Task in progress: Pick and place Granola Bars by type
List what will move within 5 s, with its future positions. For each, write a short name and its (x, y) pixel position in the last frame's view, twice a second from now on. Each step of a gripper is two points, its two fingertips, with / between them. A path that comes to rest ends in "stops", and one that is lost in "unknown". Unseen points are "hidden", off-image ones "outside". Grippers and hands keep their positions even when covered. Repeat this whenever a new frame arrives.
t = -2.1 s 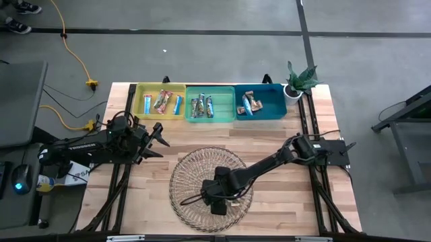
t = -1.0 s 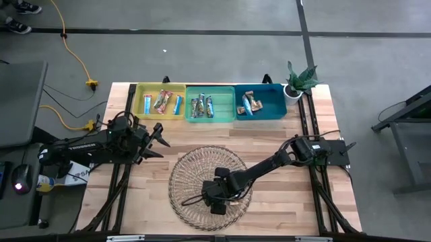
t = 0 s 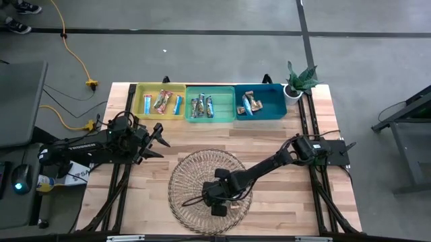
brown granola bar: hidden hidden (185, 197) (190, 171) (197, 137) (214, 103) (247, 67) (266, 71) (263, 90) (264, 98) (263, 100)
robot's right gripper: (213, 197)/(214, 194) (199, 202)/(200, 199) (187, 201)/(187, 197) (186, 196)/(186, 193) (188, 163)/(188, 160) (219, 102)/(220, 99) (247, 73)/(249, 71) (262, 70)/(264, 69) (260, 89)/(262, 89) (263, 96)/(265, 96) (260, 97)/(264, 96)

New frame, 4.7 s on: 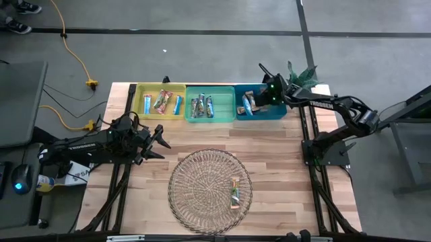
robot's right gripper: (262, 97)/(265, 97) (255, 96)/(259, 95) (241, 93)/(243, 90) (244, 108)/(244, 102) (248, 126)/(249, 121) (235, 190)/(236, 185) (240, 214)/(237, 209) (244, 202)/(239, 201) (252, 198)/(243, 197) (242, 198)/(232, 199) (239, 194)/(230, 195)

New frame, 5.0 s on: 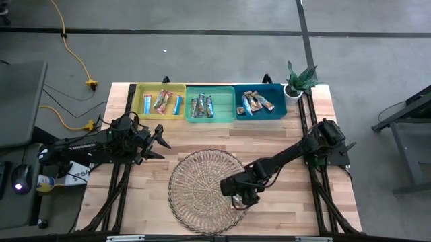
green and orange granola bar: (235, 192) (235, 192) (234, 192) (234, 192) (233, 192) (233, 192) (230, 191) (228, 184) (232, 160) (235, 134) (251, 87)
robot's right gripper: (239, 194)/(230, 195) (240, 192)/(230, 192) (240, 193)/(233, 192) (238, 192)/(233, 191) (236, 191)/(232, 191) (236, 192)/(232, 191) (232, 193)/(228, 192) (231, 182)/(228, 180) (233, 160)/(232, 155) (235, 142)/(236, 136) (248, 91)/(252, 87)

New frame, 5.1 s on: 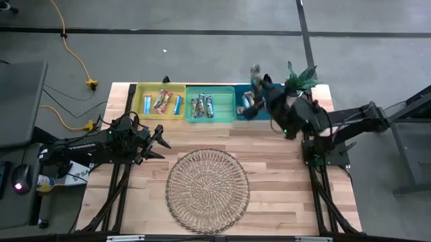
green and orange granola bar: (255, 76) (257, 64) (255, 78) hidden (257, 100) (258, 102) stops
robot's right gripper: (252, 81)/(256, 79) (252, 68)/(256, 66) (250, 85)/(253, 85) (248, 97)/(252, 97) (256, 98)/(259, 98) (255, 108)/(260, 107) (251, 100)/(259, 97) (256, 98)/(258, 94) (272, 118)/(272, 118) (276, 133)/(276, 133) (278, 134)/(278, 134)

